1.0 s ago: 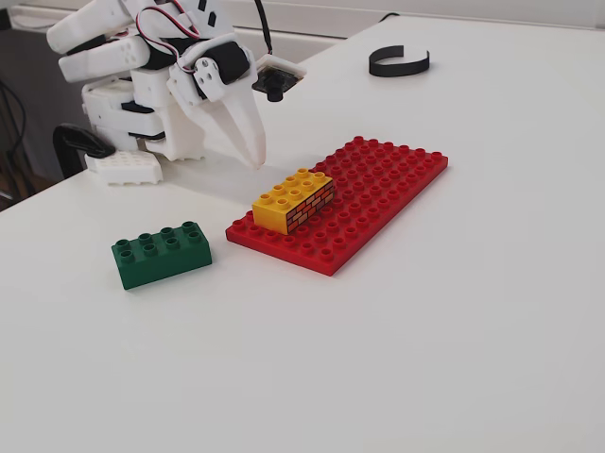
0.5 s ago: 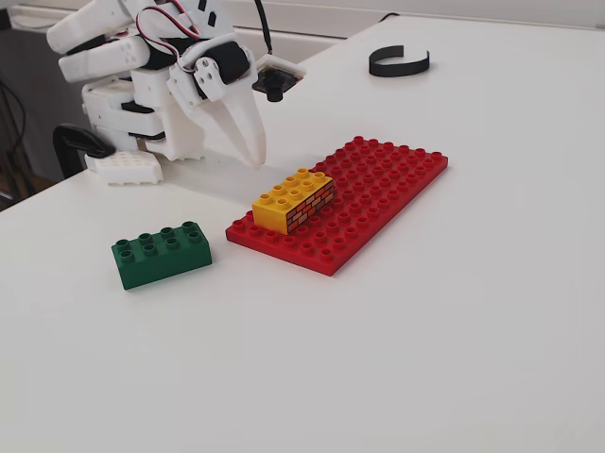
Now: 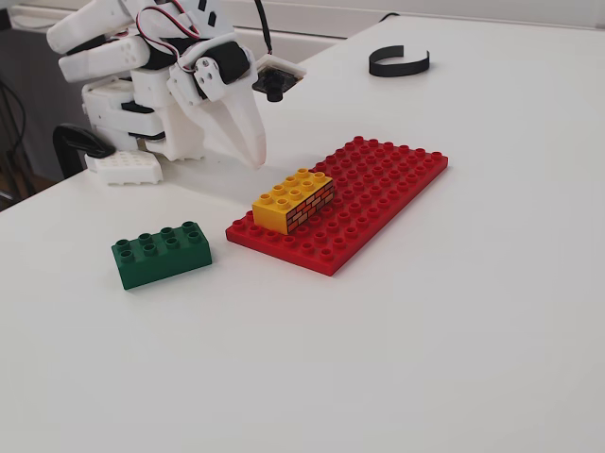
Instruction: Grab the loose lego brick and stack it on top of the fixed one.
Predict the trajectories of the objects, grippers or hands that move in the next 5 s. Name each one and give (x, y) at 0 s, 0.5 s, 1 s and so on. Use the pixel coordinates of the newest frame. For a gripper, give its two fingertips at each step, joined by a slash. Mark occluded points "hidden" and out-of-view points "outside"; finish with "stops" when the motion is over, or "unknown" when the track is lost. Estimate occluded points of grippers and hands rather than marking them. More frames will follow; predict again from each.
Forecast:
green lego brick: (162, 256) (162, 256) (162, 256) (162, 256) (162, 256) (161, 254) (157, 248) (167, 228) (230, 156) (274, 131) (283, 162)
white robot gripper: (261, 165)/(256, 169) (260, 167)/(255, 172) (207, 123)/(201, 127) (195, 175)/(186, 166) (183, 228)/(171, 205) (173, 270)/(158, 236) (168, 268)/(154, 236) (178, 251)/(162, 222) (252, 174)/(216, 155) (301, 148)/(254, 132) (316, 180)/(264, 161)

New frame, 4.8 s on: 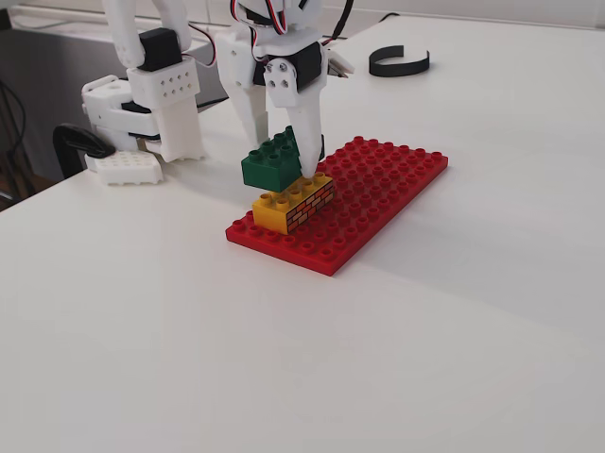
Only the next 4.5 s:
green lego brick: (283, 160) (285, 166) (287, 172) (288, 177) stops
white robot gripper: (309, 176)/(264, 159) (326, 184)/(264, 165) (342, 192)/(265, 171) (355, 198)/(266, 176) outside outside (266, 126)/(261, 133) (260, 165)/(255, 169) stops

